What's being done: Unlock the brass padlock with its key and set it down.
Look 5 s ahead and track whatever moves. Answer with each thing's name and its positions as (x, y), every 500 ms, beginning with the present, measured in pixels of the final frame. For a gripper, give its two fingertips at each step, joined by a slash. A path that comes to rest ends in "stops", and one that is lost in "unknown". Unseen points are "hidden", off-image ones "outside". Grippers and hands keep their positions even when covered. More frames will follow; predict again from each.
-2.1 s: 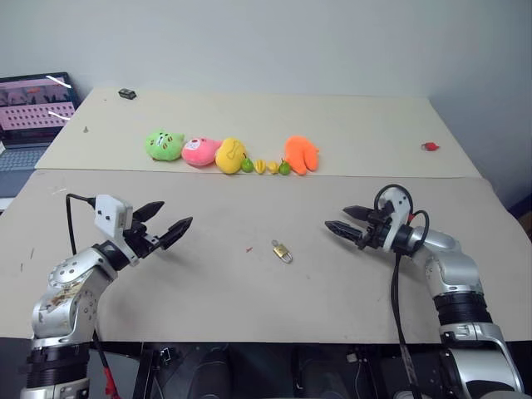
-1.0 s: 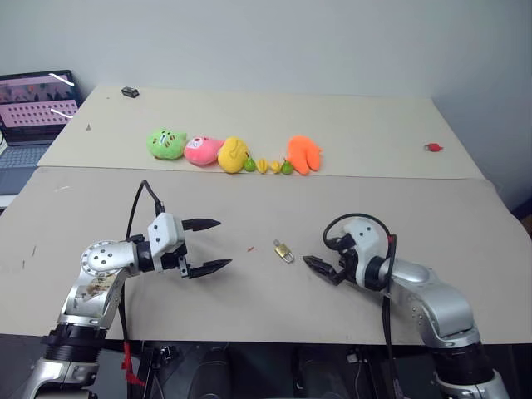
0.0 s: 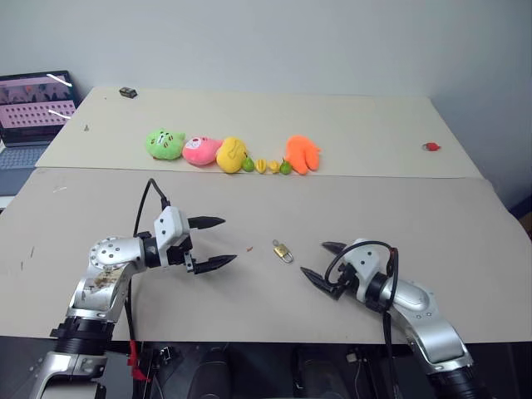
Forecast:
left gripper: (226, 220)/(238, 255) (227, 219)/(239, 254) (228, 219)/(239, 252) (230, 217)/(242, 249) (230, 212)/(243, 245) (228, 209)/(242, 241) (225, 207)/(239, 238) (222, 204)/(237, 235) (214, 204)/(232, 235) (207, 202)/(227, 232) (209, 197)/(229, 228)
right gripper: (321, 244)/(300, 268) (310, 237)/(288, 259) (293, 246)/(271, 271) (290, 240)/(269, 261) (287, 239)/(278, 252) (286, 240)/(287, 250) (290, 239)/(288, 258) (293, 239)/(290, 265) (282, 236)/(280, 265) (276, 237)/(274, 261) (279, 242)/(278, 255)

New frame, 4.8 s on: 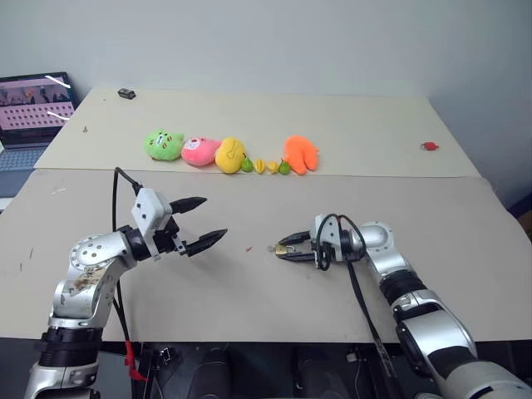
brass padlock: (283, 249) (288, 248) (283, 254) (278, 259) (278, 250) (279, 246) stops
small silver key: (271, 249) (275, 248) (270, 255) (263, 261) (264, 252) (266, 248) stops
left gripper: (208, 199)/(228, 229) (210, 195)/(230, 225) (235, 210)/(245, 222) (257, 234)/(262, 235) (259, 243)/(264, 244) (266, 246)/(270, 247) (269, 245)/(274, 246) (269, 246)/(274, 249) (267, 246)/(272, 249) stops
right gripper: (278, 242)/(277, 256) (282, 241)/(281, 254) (277, 247)/(278, 262) (271, 251)/(274, 268) (270, 243)/(273, 259) (271, 240)/(273, 256) stops

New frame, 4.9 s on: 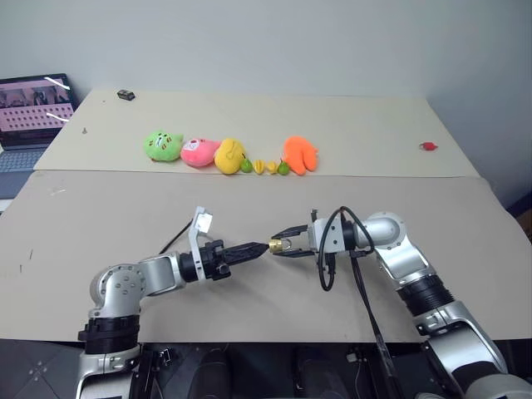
left gripper: (266, 244)/(270, 246) (266, 244)/(270, 246) (265, 244)/(268, 245) (263, 244)/(266, 245) (265, 243)/(269, 245) (251, 232)/(255, 232) (244, 230)/(249, 228) (259, 242)/(263, 242) (261, 242)/(265, 241) stops

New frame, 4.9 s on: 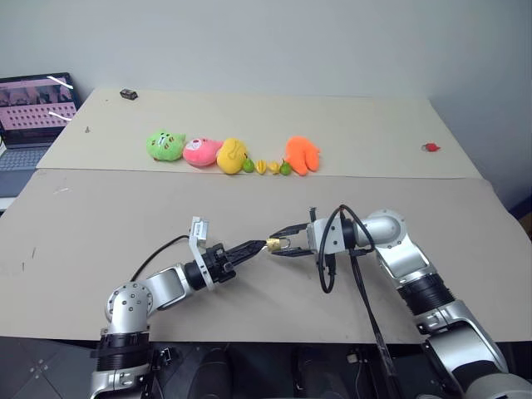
brass padlock: (277, 244) (278, 245) (278, 245) (278, 246) (278, 245) (277, 242) (276, 240) (275, 239) (272, 236) stops
left gripper: (263, 244)/(267, 242) (265, 244)/(268, 244) (267, 244)/(269, 246) (268, 244)/(271, 244) (269, 244)/(274, 239) (273, 242)/(278, 239) (276, 240)/(281, 239) (275, 238)/(278, 238) (272, 236)/(276, 235) stops
right gripper: (269, 236)/(271, 253) (270, 237)/(272, 253) (270, 238)/(273, 254) (270, 237)/(272, 254) (269, 237)/(270, 254) (268, 235)/(270, 251) (267, 233)/(269, 249) (268, 231)/(270, 248) (279, 225)/(279, 241) (303, 214)/(300, 229) (292, 227)/(290, 234)

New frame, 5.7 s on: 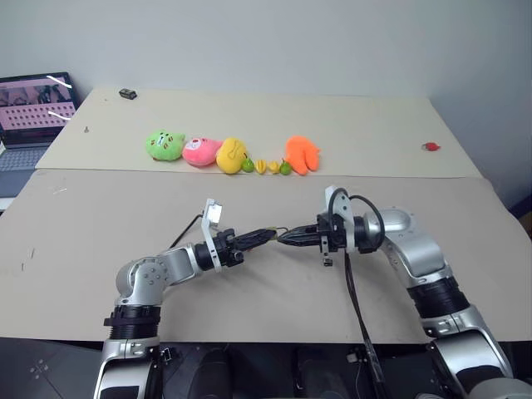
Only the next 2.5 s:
brass padlock: (274, 234) (274, 233) (274, 230) (258, 238) (243, 245) (239, 248)
left gripper: (274, 234)/(277, 232) (274, 234)/(276, 232) (274, 233)/(276, 231) (245, 227)/(248, 224) (217, 220)/(220, 217) (191, 211)/(195, 209)
right gripper: (278, 238)/(278, 240) (276, 228)/(276, 231) (277, 209)/(276, 212) (281, 216)/(280, 219) (284, 223)/(284, 225) (288, 225)/(287, 228)

